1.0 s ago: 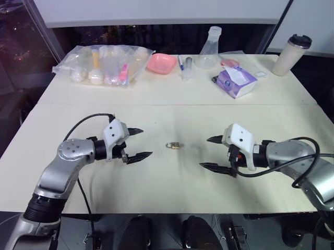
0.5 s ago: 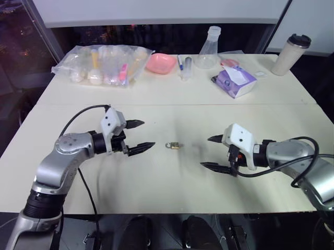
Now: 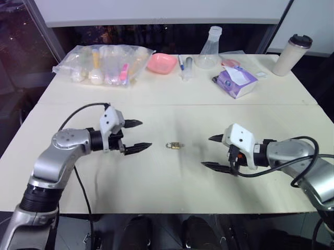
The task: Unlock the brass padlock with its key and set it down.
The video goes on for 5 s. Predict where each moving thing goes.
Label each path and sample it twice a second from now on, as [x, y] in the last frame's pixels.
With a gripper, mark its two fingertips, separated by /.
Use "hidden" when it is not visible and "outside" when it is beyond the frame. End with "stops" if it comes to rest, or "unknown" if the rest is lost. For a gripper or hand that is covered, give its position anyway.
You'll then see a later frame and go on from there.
brass padlock: [173, 145] [173, 145] [173, 145] [175, 145] [171, 129] [171, 122] [172, 123] [172, 123] [173, 123] [174, 126] [173, 127]
small silver key: [182, 145] [182, 145] [182, 145] [183, 145] [179, 131] [179, 123] [179, 123] [180, 124] [181, 125] [182, 128] [181, 129]
left gripper: [143, 123]/[152, 144] [166, 133]/[166, 154] [175, 136]/[175, 155] [178, 142]/[179, 149] [175, 127]/[175, 133] [175, 120]/[175, 127] [175, 121]/[175, 128] [176, 121]/[176, 128] [176, 121]/[176, 129] [177, 124]/[177, 132] [176, 124]/[176, 133]
right gripper: [208, 139]/[201, 162] [210, 136]/[203, 160] [212, 140]/[203, 163] [213, 140]/[204, 163] [197, 114]/[192, 139] [180, 110]/[180, 132] [177, 116]/[178, 129] [178, 118]/[179, 128] [178, 120]/[179, 127] [173, 118]/[175, 133] [171, 117]/[173, 135]

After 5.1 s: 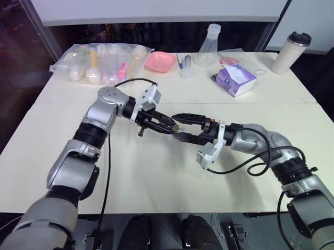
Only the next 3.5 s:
left gripper: [176, 124]/[175, 133] [177, 123]/[175, 135] [177, 119]/[173, 137] [170, 106]/[168, 125] [167, 120]/[166, 122] [166, 127]/[165, 129] [166, 127]/[165, 130] [156, 123]/[156, 125]
right gripper: [171, 117]/[173, 135] [171, 126]/[173, 131] [169, 127]/[171, 132] [170, 126]/[172, 131] stops

